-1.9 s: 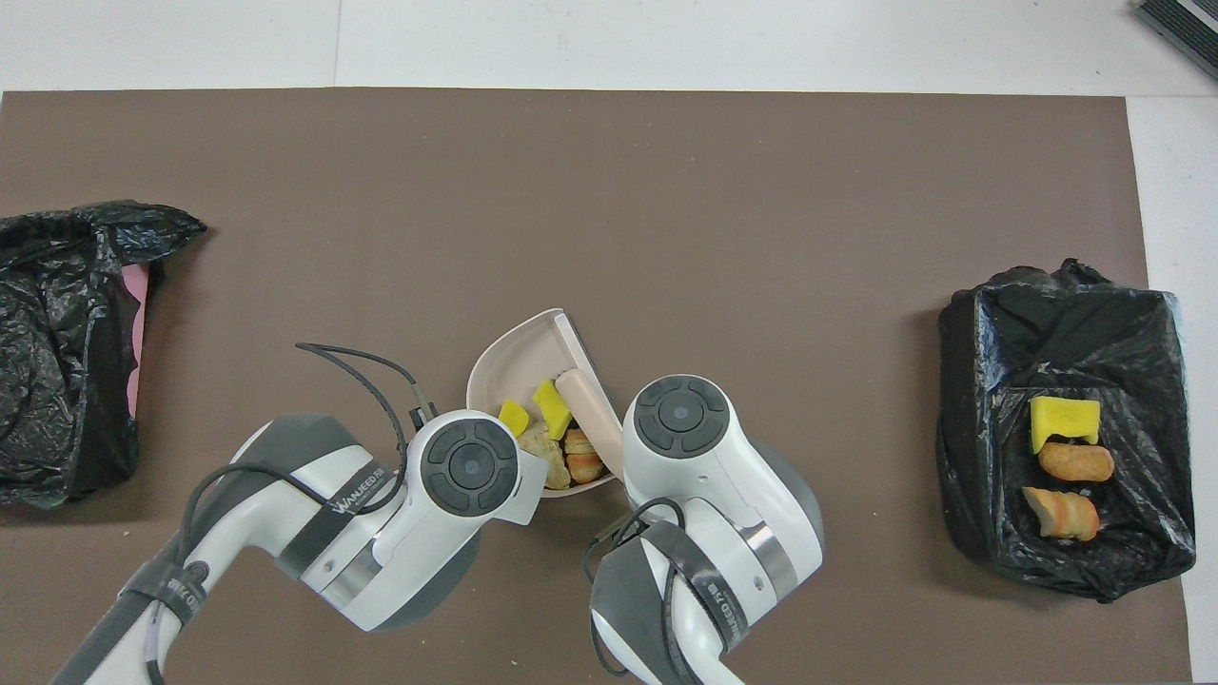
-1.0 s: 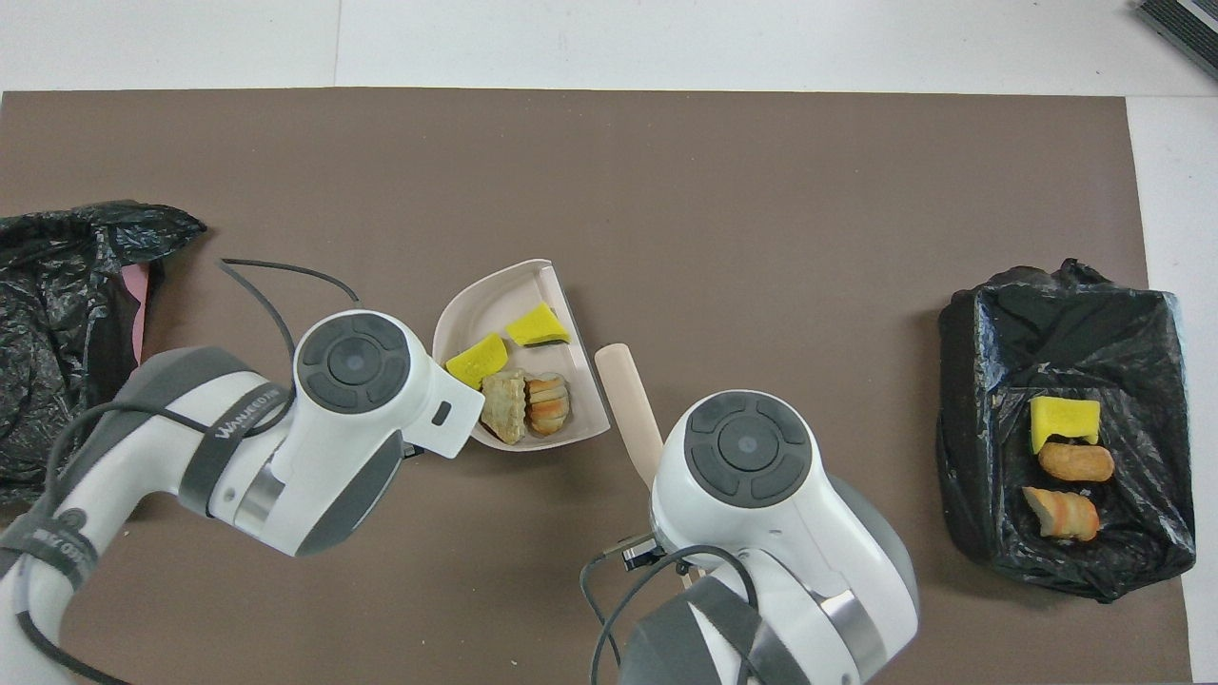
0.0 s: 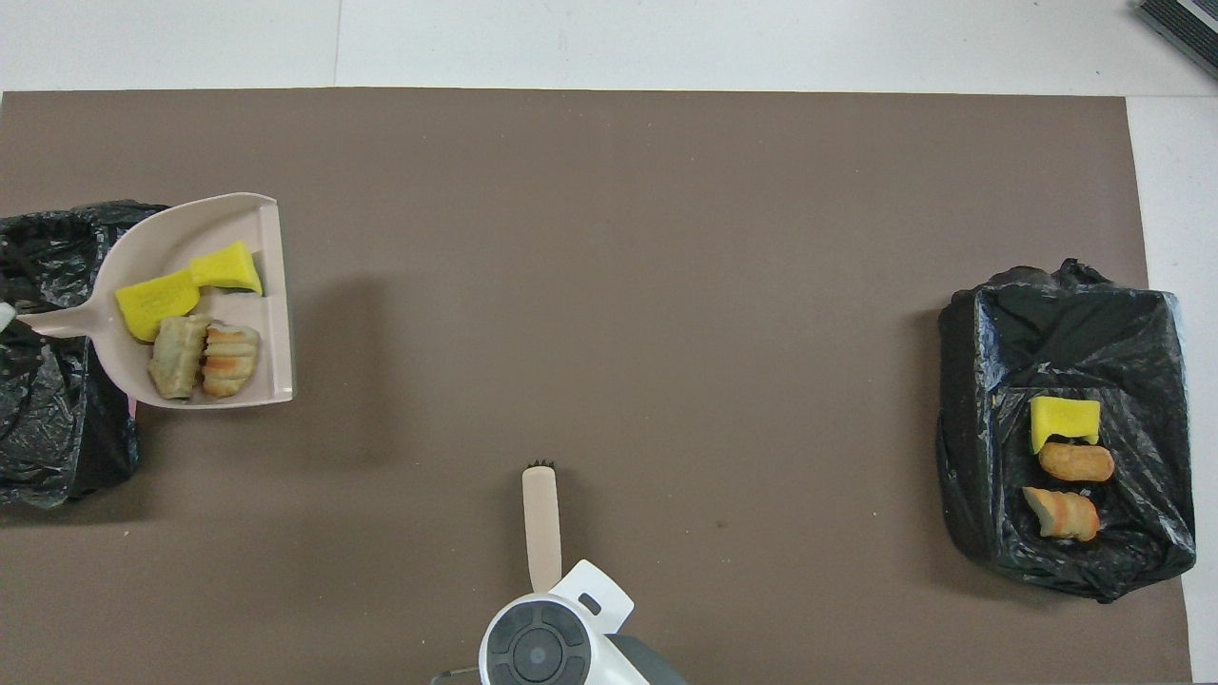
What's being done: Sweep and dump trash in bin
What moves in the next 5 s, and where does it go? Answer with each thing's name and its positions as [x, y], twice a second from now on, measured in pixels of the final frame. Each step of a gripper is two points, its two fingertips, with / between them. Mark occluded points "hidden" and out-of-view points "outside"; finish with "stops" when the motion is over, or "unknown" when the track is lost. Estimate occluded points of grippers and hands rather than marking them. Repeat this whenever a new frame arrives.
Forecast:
beige dustpan: [167, 304] [46, 316] [6, 320] [2, 320] hidden hidden hidden [137, 320] [241, 311] [337, 303] [479, 310]
yellow sponge block: [156, 303] [57, 306] hidden hidden hidden hidden hidden hidden hidden hidden hidden
yellow sponge wedge: [226, 268] [86, 282] [17, 288] [2, 294] [3, 314] [0, 316] [0, 316] hidden hidden hidden [0, 316]
pale bread piece: [179, 356] [76, 362] hidden hidden [59, 386] [59, 386] [59, 386] [59, 386] hidden hidden [59, 386]
orange striped bread piece: [228, 358] [83, 370] [12, 366] [4, 358] [13, 377] [13, 377] [13, 377] hidden hidden hidden [13, 377]
robot's left gripper: [11, 339]/[11, 311] outside outside outside outside outside outside outside [159, 410]/[132, 395] [358, 411]/[329, 405] [506, 396]/[479, 396]
robot's right gripper: [564, 660]/[543, 662] [569, 664]/[548, 665] [567, 662]/[541, 664] [582, 616]/[532, 614] [686, 529]/[605, 515] [874, 451]/[774, 442] [1031, 373]/[915, 360] [1043, 357]/[926, 342] [1078, 343]/[960, 335] [1162, 343]/[1039, 333] [1209, 347]/[1084, 335]

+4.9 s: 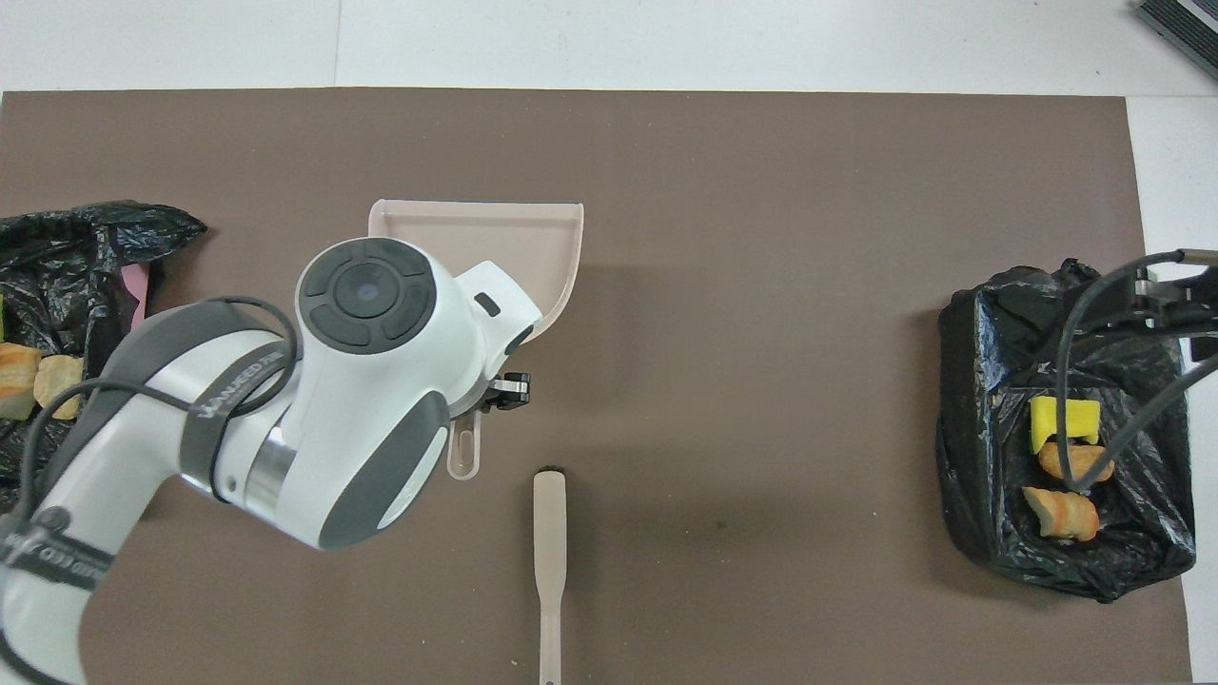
beige dustpan: [474, 310] [500, 310] [536, 308] [549, 313] stops
robot's left gripper: [489, 399]/[461, 398] [537, 392]/[512, 392] [557, 381]/[532, 380] [542, 331]/[468, 337] [420, 251]/[344, 267] [303, 247]/[220, 251] [238, 268]/[149, 271] [170, 306]/[64, 303] [160, 326]/[51, 320] [154, 329]/[44, 323] [143, 340]/[31, 334]
robot's right gripper: [1198, 347]/[1074, 333] outside/[1100, 348] stops

